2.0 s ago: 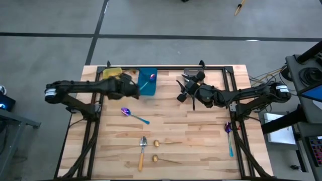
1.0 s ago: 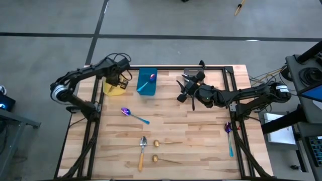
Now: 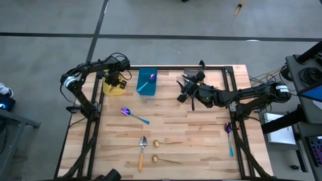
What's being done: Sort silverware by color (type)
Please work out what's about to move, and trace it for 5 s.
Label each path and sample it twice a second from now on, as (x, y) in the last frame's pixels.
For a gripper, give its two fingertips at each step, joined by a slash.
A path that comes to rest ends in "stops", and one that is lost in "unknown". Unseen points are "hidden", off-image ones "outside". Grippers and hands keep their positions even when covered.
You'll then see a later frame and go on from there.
robot's left gripper: (110, 85)/(111, 86) (118, 84)/(119, 85) (139, 100)/(139, 101) (138, 113)/(138, 114) (136, 101)/(137, 102) (138, 98)/(138, 99) (138, 96)/(138, 97) stops
robot's right gripper: (177, 81)/(181, 76) (176, 84)/(180, 80) (170, 99)/(172, 95) (176, 103)/(178, 100) (190, 123)/(193, 121) (210, 134)/(213, 133) (225, 137)/(228, 135) (231, 137)/(233, 135) (226, 135)/(228, 133) (211, 132)/(213, 129) (208, 132)/(209, 130)

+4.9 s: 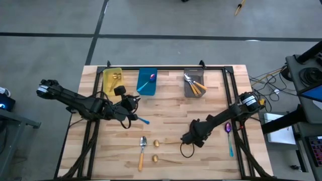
iridescent spoon with blue handle: (229, 138) (229, 138) (229, 138) (229, 138) (229, 137) (222, 131) (222, 131) (222, 131) (220, 132) (206, 123) (190, 113)
robot's right gripper: (207, 133)/(209, 130) (215, 123)/(215, 123) (225, 124)/(225, 124) (226, 127)/(226, 127) (224, 127)/(224, 127) (214, 123)/(214, 123) (219, 131)/(219, 131) (220, 131)/(222, 129) (217, 131)/(218, 130) (204, 126)/(204, 126) (179, 109)/(179, 109)

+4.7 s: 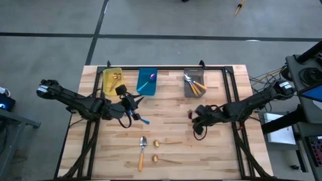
iridescent spoon with blue handle: (200, 119) (183, 110) (166, 101) (163, 100) (163, 101) (163, 104) (160, 106) (153, 105) (154, 105) (155, 105) (156, 98)
robot's left gripper: (143, 95)/(143, 96) (148, 100)/(150, 104) (156, 101)/(159, 107) (161, 99)/(164, 105) (161, 99)/(161, 99) (164, 104)/(164, 104) (154, 110)/(154, 110) (148, 110)/(148, 110) (150, 110)/(150, 110) (150, 109)/(150, 109) (147, 99)/(149, 104)
robot's right gripper: (192, 121)/(192, 121) (173, 103)/(173, 103) (168, 96)/(168, 96) (165, 96)/(165, 96) (164, 97)/(164, 96) (162, 99)/(164, 97) (162, 108)/(163, 101) (165, 106)/(166, 99) (162, 103)/(163, 97) (162, 99)/(162, 99) (167, 88)/(167, 88)

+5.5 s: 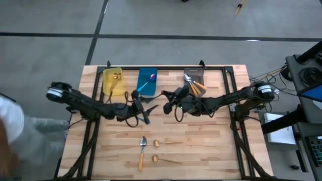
iridescent spoon with blue handle: (156, 98) (156, 98) (156, 98) (156, 98) (143, 87) (139, 78) (139, 81) (141, 82) (143, 82) stops
robot's left gripper: (155, 98)/(158, 104) (160, 94)/(163, 98) (160, 95)/(161, 96) (161, 96)/(161, 96) (149, 87)/(149, 87) (143, 76)/(143, 76) (142, 80)/(142, 80) (143, 82)/(143, 82) (144, 82)/(144, 82) (146, 81)/(146, 81) (147, 80)/(147, 80)
robot's right gripper: (164, 92)/(164, 92) (164, 92)/(164, 92) (164, 92)/(164, 92) (164, 92)/(165, 91) (168, 92)/(171, 88) (182, 94)/(184, 90) (184, 94)/(185, 92) stops

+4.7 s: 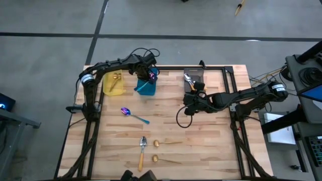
robot's left gripper: (146, 81)/(146, 81) (147, 80)/(147, 80) (148, 81)/(148, 81) (148, 81)/(149, 81) (150, 80)/(151, 81) (144, 103)/(144, 103) (135, 113)/(135, 114) (132, 126)/(132, 126) (139, 137)/(139, 138) (142, 134)/(143, 139) (144, 135)/(145, 141)
robot's right gripper: (185, 95)/(185, 93) (185, 95)/(185, 93) (185, 95)/(185, 93) (184, 95)/(185, 93) (184, 95)/(185, 93) (173, 103)/(173, 101) (161, 113)/(162, 111) (162, 122)/(162, 120) (164, 134)/(164, 132) (165, 137)/(165, 135) (164, 137)/(163, 135)

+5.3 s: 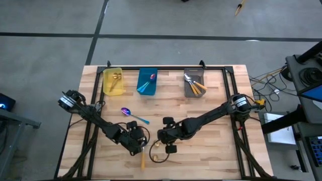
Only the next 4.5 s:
silver spoon with wooden handle: (143, 152) (142, 148) (141, 146) (139, 145) (141, 142) (142, 138) stops
robot's left gripper: (144, 136)/(144, 140) (143, 135)/(143, 135) (139, 128)/(139, 128) (134, 135)/(134, 135) (139, 138)/(139, 138) (142, 127)/(142, 127) (135, 113)/(135, 113) (129, 102)/(129, 102) (122, 96)/(122, 96) (123, 96)/(123, 96)
robot's right gripper: (162, 138)/(162, 136) (162, 137)/(161, 135) (161, 134)/(161, 132) (158, 132)/(158, 130) (157, 132)/(157, 130) (154, 130)/(154, 128) (148, 125)/(149, 124) (141, 127)/(142, 126) (145, 130)/(146, 129) (144, 132)/(147, 131)

